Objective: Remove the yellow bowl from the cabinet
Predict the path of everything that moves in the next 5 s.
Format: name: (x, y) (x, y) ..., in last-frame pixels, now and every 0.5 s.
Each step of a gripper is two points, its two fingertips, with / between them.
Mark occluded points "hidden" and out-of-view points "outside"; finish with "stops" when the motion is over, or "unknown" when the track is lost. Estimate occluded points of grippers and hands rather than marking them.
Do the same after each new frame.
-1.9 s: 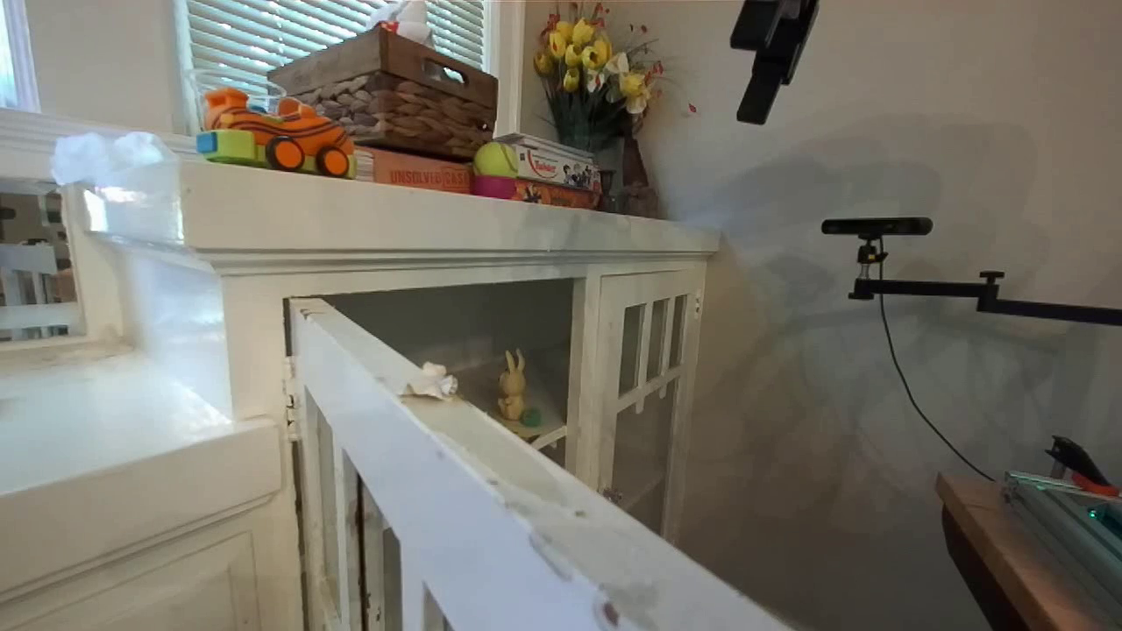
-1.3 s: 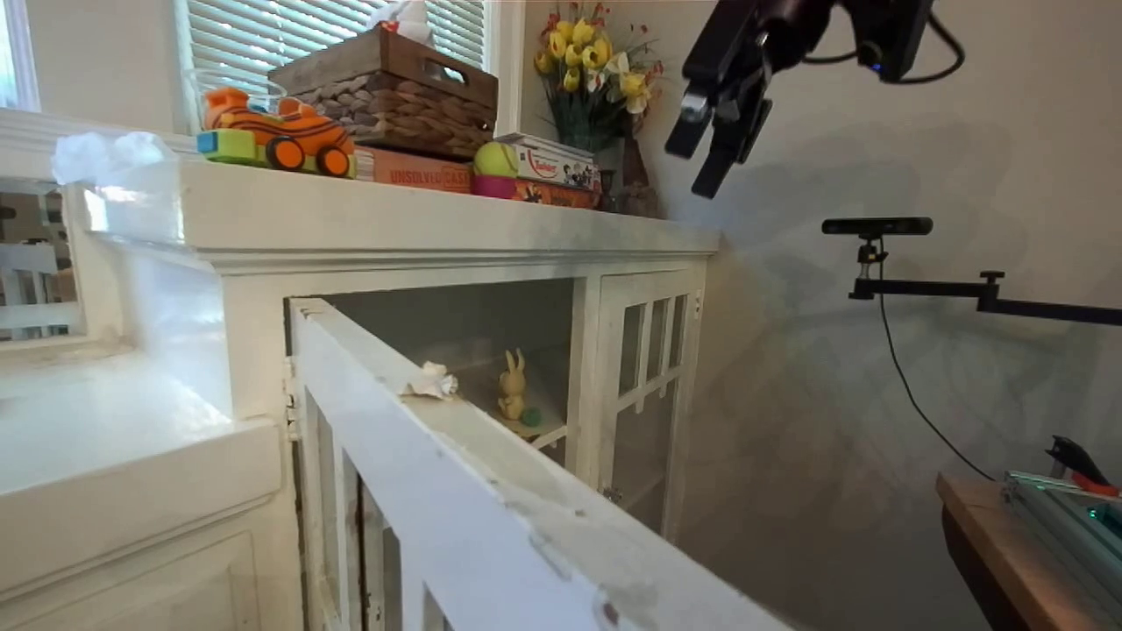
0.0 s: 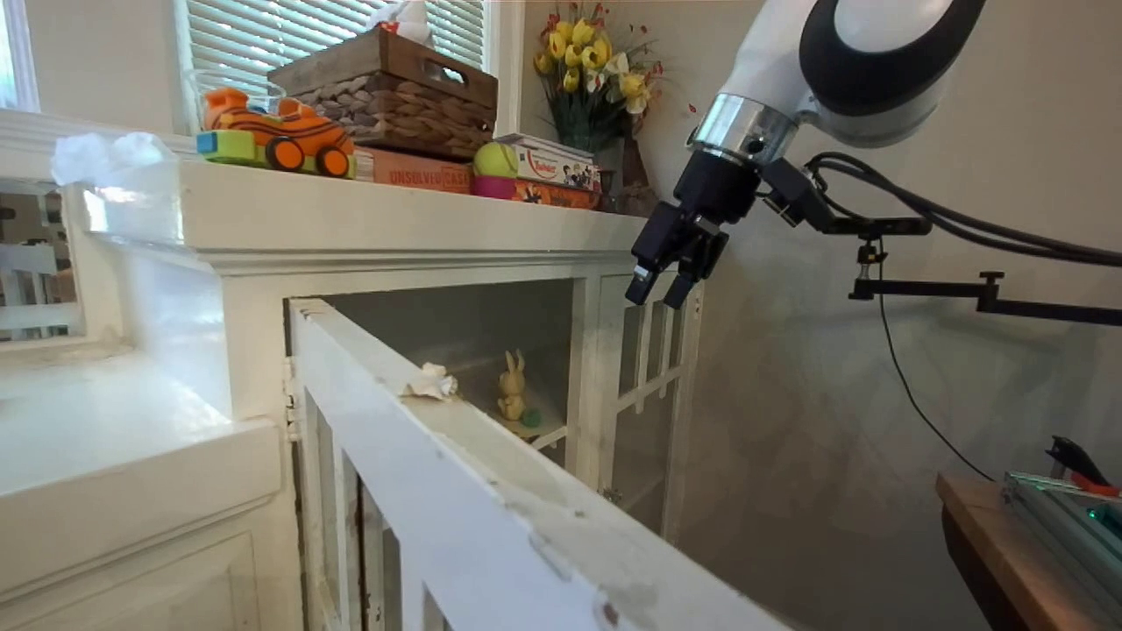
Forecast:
gripper: (669, 306)/(635, 302) (655, 334)/(620, 336) (653, 335)/(618, 338) (635, 364)/(599, 371) (614, 397)/(576, 404) (603, 401)/(565, 408) (599, 402)/(561, 408) (576, 403)/(539, 409) (563, 412)/(529, 420) (559, 413)/(524, 422) (545, 417)/(507, 425)

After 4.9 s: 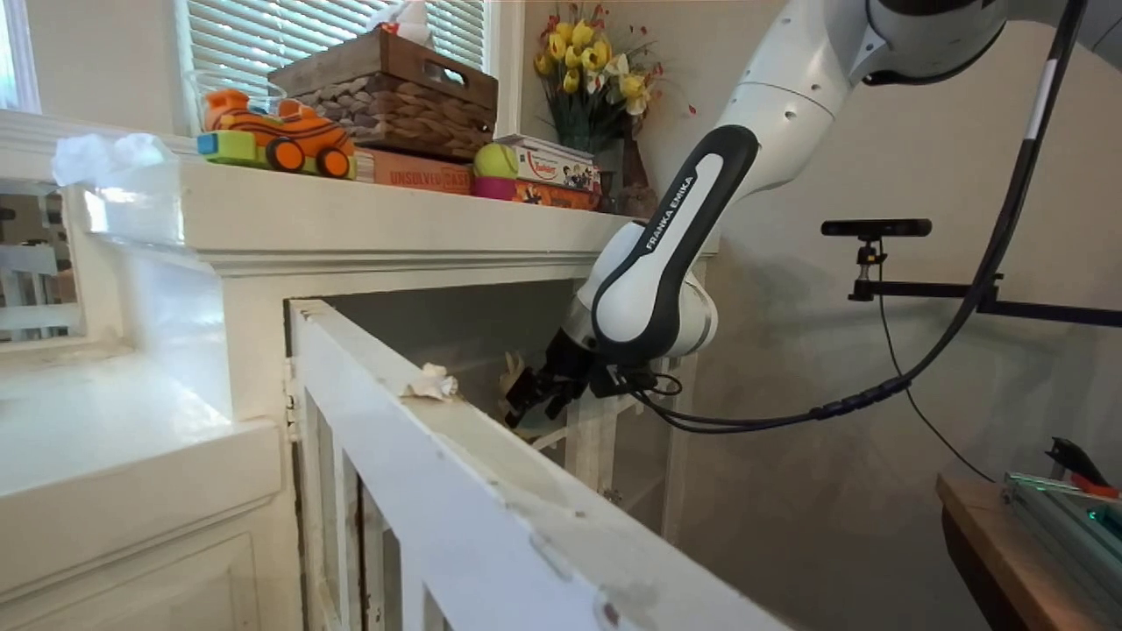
gripper: (548, 417)/(512, 425) (536, 412)/(497, 418) (524, 406)/(484, 411) (521, 412)/(480, 419) (511, 415)/(470, 422) (503, 419)/(463, 428) stops

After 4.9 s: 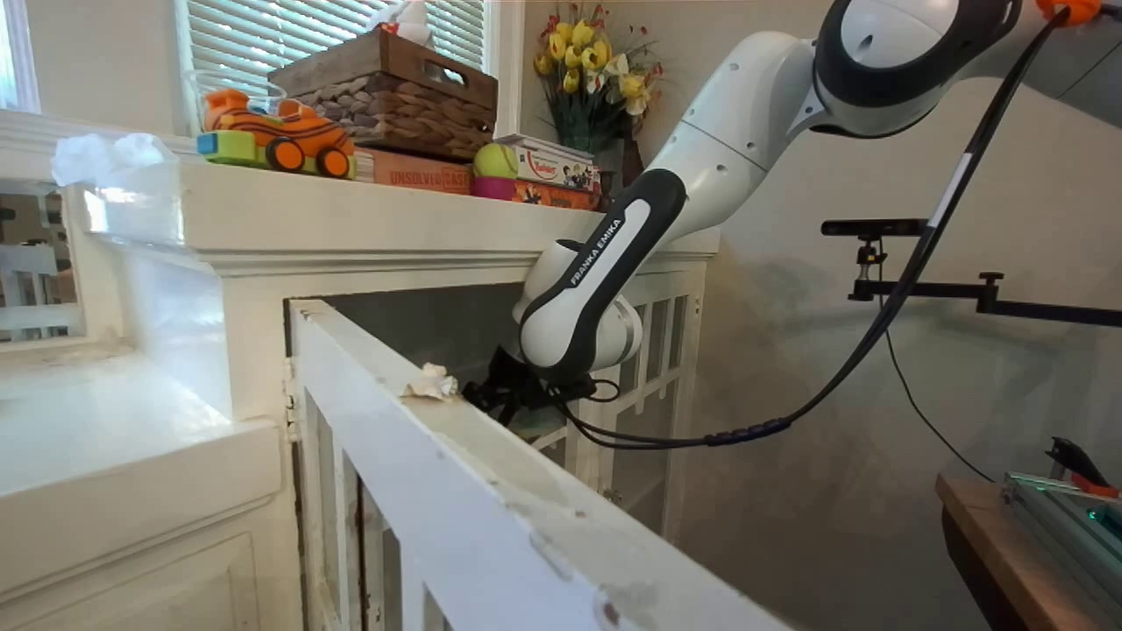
small yellow bowl: hidden hidden hidden hidden hidden hidden hidden hidden hidden (522, 438) (570, 410)
gripper: (502, 423)/(463, 435) (498, 425)/(458, 437) (494, 429)/(454, 442) (492, 432)/(452, 445) (489, 436)/(453, 448) (483, 441)/(456, 450) (481, 440)/(454, 450) (484, 441)/(457, 451) (505, 453)/(479, 466) (532, 450)/(512, 464) (577, 414)/(570, 426)

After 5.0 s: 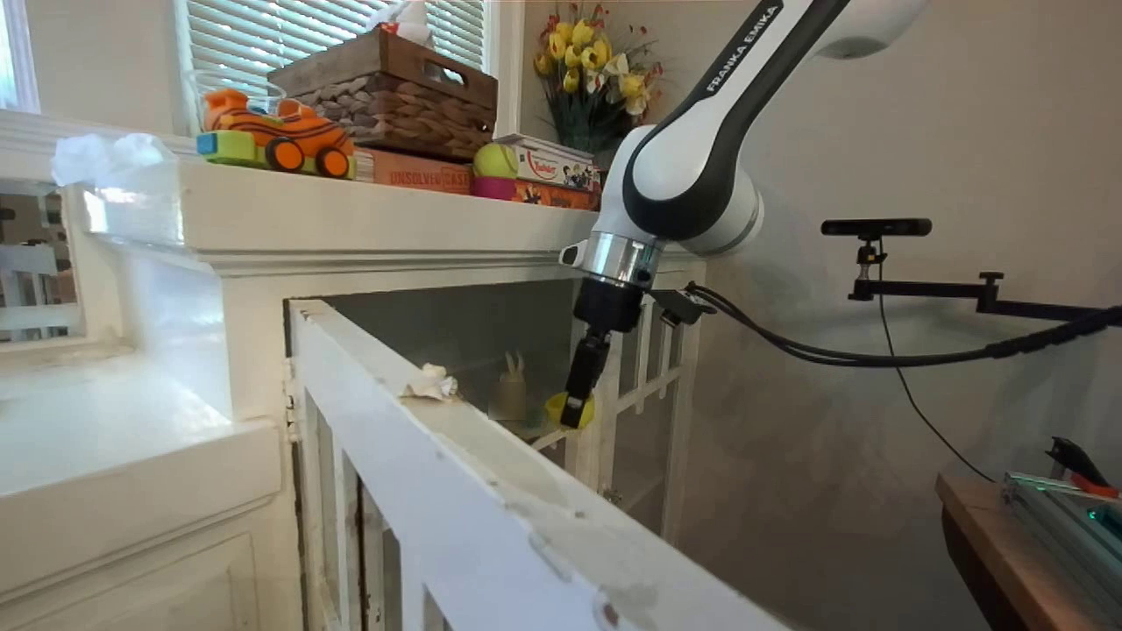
small yellow bowl: (570, 410) (597, 351) (615, 282) (642, 271) (648, 258) (636, 238) (624, 216) (629, 188) (631, 178) (613, 182) (596, 187)
gripper: (577, 414)/(570, 426) (599, 357)/(601, 366) (614, 289)/(620, 294) (650, 281)/(661, 272) (650, 277)/(659, 268) (636, 254)/(637, 244) (630, 230)/(625, 220) (635, 200)/(625, 189) (639, 190)/(625, 177) (627, 192)/(609, 180) (601, 204)/(581, 193)

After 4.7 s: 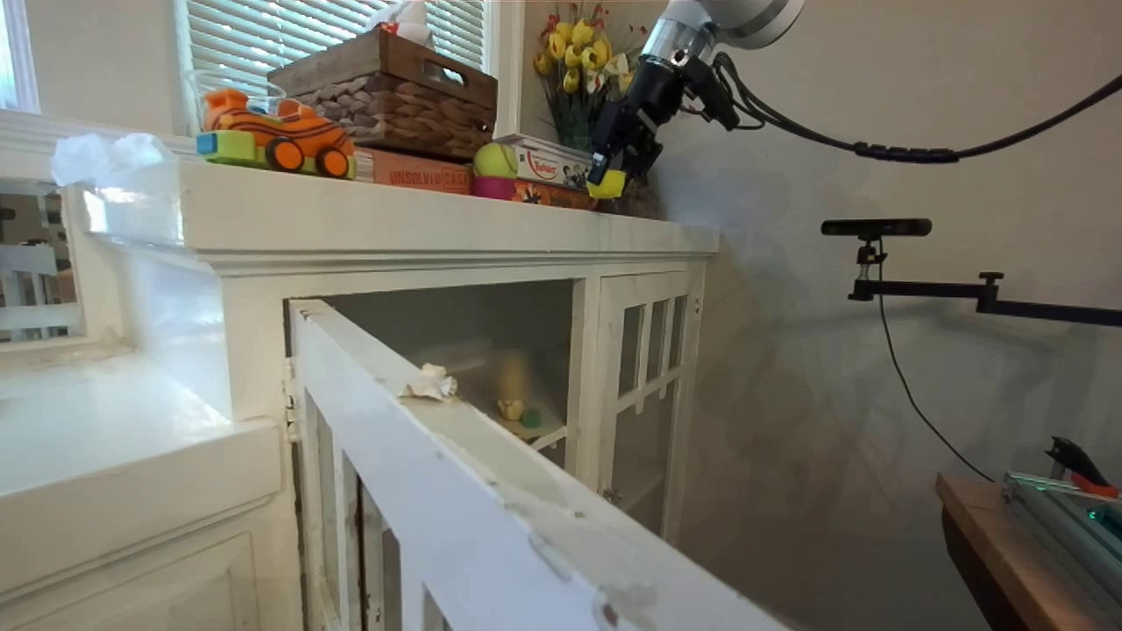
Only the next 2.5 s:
small yellow bowl: (605, 184) (588, 190) (571, 196) stops
gripper: (615, 197)/(595, 186) (593, 208)/(572, 198) (580, 206)/(559, 197) (582, 204)/(549, 189) (581, 203)/(548, 188) (596, 192)/(564, 175)

